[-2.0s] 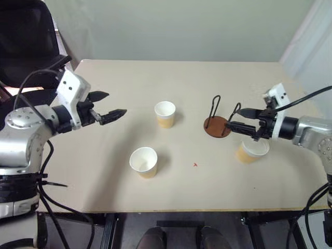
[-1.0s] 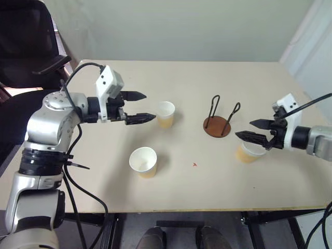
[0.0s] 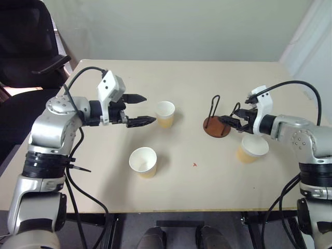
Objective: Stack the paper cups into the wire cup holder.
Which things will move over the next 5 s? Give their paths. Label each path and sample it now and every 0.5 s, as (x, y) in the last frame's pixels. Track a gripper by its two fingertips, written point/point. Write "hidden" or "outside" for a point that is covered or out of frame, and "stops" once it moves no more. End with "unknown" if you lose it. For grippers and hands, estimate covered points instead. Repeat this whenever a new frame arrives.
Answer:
wire cup holder with brown base: (219, 120) (214, 114) (204, 123) (200, 138) (196, 154) (195, 160) (195, 160) (195, 160) (195, 160) (197, 161) (200, 161)
yellow and white paper cup: (144, 162) (144, 162) (144, 162) (144, 162) (144, 162) (144, 162) (144, 162) (144, 162) (143, 161) (176, 115) (203, 129)
left gripper: (156, 119)/(147, 100) (157, 124)/(150, 104) (155, 136)/(152, 113) (151, 148)/(151, 123) (146, 161)/(150, 133) (135, 176)/(145, 148) (127, 189)/(142, 162) (137, 178)/(144, 167) (142, 173)/(142, 168) (175, 125)/(171, 114) (201, 139)/(199, 129)
right gripper: (217, 118)/(233, 112) (219, 109)/(226, 105) (215, 119)/(218, 113) (217, 143)/(221, 132) (220, 168)/(224, 150) (226, 173)/(231, 151) (232, 170)/(234, 145) (230, 169)/(233, 145) (230, 169)/(233, 145) (240, 162)/(245, 139) (250, 162)/(259, 137)

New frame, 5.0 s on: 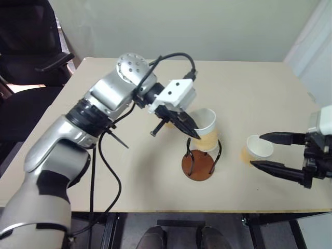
yellow and white paper cup: (203, 129) (202, 146) (201, 156) stops
yellow and white paper cup: (257, 150) (259, 150) (258, 150) (257, 149) (256, 151) (266, 124) (219, 120) (209, 137) (204, 145) (200, 153) (200, 153)
left gripper: (201, 139)/(199, 129) (197, 156)/(198, 149) (198, 159)/(213, 146) (182, 134)/(187, 117) (173, 136)/(176, 120) (157, 143)/(160, 127) (157, 142)/(159, 126) (157, 142)/(159, 125) (160, 139)/(162, 123) (161, 129)/(164, 112) (161, 120)/(165, 106)
right gripper: (250, 162)/(259, 137) (255, 163)/(265, 138) (266, 153)/(278, 128) (258, 163)/(265, 142) (248, 161)/(251, 156) (261, 133)/(267, 128) (218, 134)/(223, 125) (209, 150)/(212, 142) (208, 146)/(209, 134) (218, 120)/(220, 99) (236, 123)/(239, 103)

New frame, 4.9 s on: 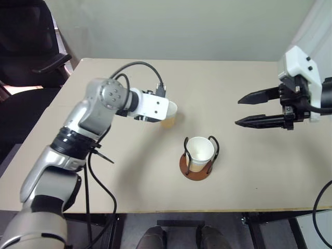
wire cup holder with brown base: (198, 160) (199, 161) (199, 161) (200, 161) (201, 164) (203, 166) stops
yellow and white paper cup: (199, 155) (200, 156) (200, 156) (201, 156) (203, 161) (206, 164) stops
yellow and white paper cup: (200, 153) (201, 153) (201, 153) (202, 153) (204, 158) (207, 161) stops
yellow and white paper cup: (167, 114) (168, 114) (166, 113) (172, 117) (188, 123) (201, 116) (208, 126) (212, 141) (205, 142) (207, 150) (208, 158)
left gripper: (161, 120)/(165, 106) (160, 120)/(167, 106) (164, 119)/(166, 114) (169, 127)/(168, 121) (183, 134)/(181, 127) (194, 127)/(193, 118) (200, 136)/(200, 127) (203, 150)/(204, 141) (196, 150)/(198, 143) (194, 147)/(205, 131) (191, 145)/(213, 120)
right gripper: (234, 122)/(238, 103) (240, 125)/(242, 105) (240, 125)/(243, 106) (242, 126)/(244, 106) (266, 128)/(267, 105) (281, 124)/(285, 100) (289, 125)/(293, 100) (292, 126)/(297, 101) (290, 124)/(297, 99) (283, 130)/(286, 105) (275, 135)/(275, 110)

